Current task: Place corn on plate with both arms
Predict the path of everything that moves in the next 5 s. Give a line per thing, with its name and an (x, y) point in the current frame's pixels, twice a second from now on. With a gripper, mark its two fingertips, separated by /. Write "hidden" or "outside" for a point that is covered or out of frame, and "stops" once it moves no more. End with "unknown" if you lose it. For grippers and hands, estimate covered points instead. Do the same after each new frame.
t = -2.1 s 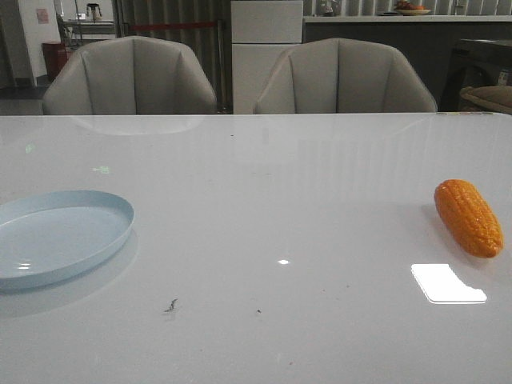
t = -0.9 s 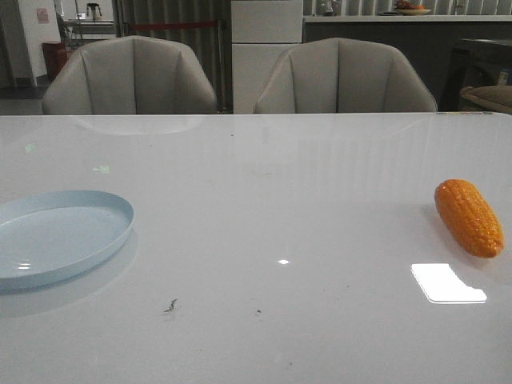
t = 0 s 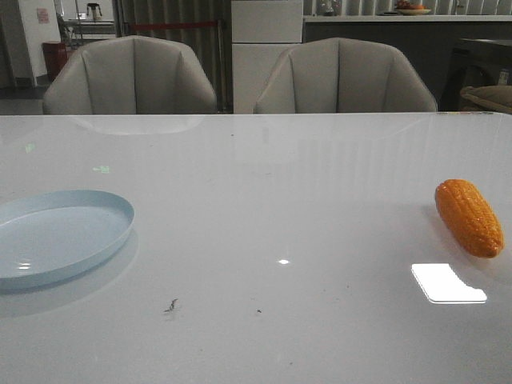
light blue plate: (48, 238) (48, 238) (48, 238) (48, 238) (48, 238) (67, 217) (152, 129) (237, 42) (277, 113) (273, 194) (269, 217)
robot's left gripper: outside outside outside outside outside outside (8, 159)/(18, 156) (162, 62)/(168, 55) (210, 120)/(218, 115) (206, 184)/(218, 179) (185, 210)/(204, 205)

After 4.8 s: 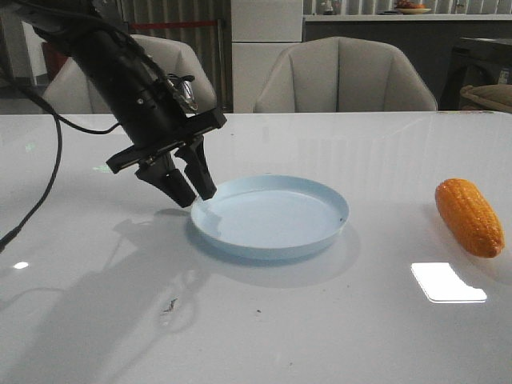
orange corn cob: (469, 218) (469, 218) (469, 218) (469, 218) (468, 218) (472, 219) (477, 220) (379, 111) (286, 180) (270, 208) (269, 210)
robot's left gripper: (196, 209)/(214, 202) (175, 158)/(193, 152) outside outside outside outside outside stops
robot's right gripper: outside outside outside (442, 151)/(493, 157) (442, 203)/(491, 207) (447, 198)/(496, 202) (451, 215)/(492, 218) (360, 97)/(394, 98) (246, 177)/(278, 172) (233, 204)/(275, 195) outside

